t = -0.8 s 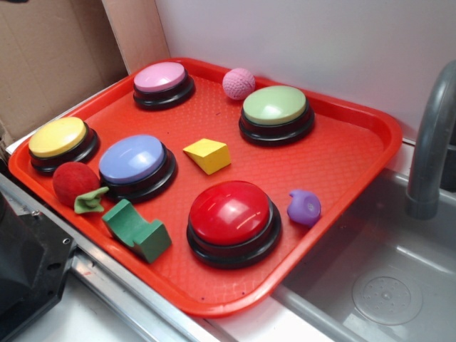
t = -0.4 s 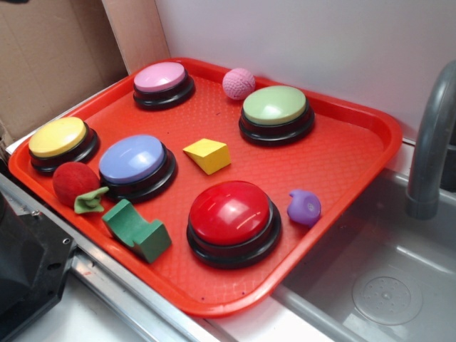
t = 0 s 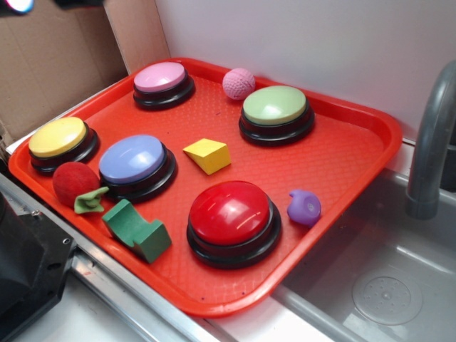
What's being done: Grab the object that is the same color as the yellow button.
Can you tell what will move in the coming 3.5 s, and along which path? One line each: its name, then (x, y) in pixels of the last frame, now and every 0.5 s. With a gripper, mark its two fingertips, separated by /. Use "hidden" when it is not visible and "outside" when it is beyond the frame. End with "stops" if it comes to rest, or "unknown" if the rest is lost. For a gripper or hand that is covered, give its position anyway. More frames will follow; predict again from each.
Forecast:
yellow wedge block: (209, 155) (209, 155) (209, 155) (209, 155) (210, 156) (199, 121) (180, 62) (165, 16)
robot's right gripper: (37, 21)/(95, 15) (132, 84)/(198, 64) (179, 134)/(232, 112) (187, 164)/(237, 144) (192, 172)/(236, 152) (196, 172)/(233, 157) (183, 99)/(225, 97) (154, 14)/(194, 12)

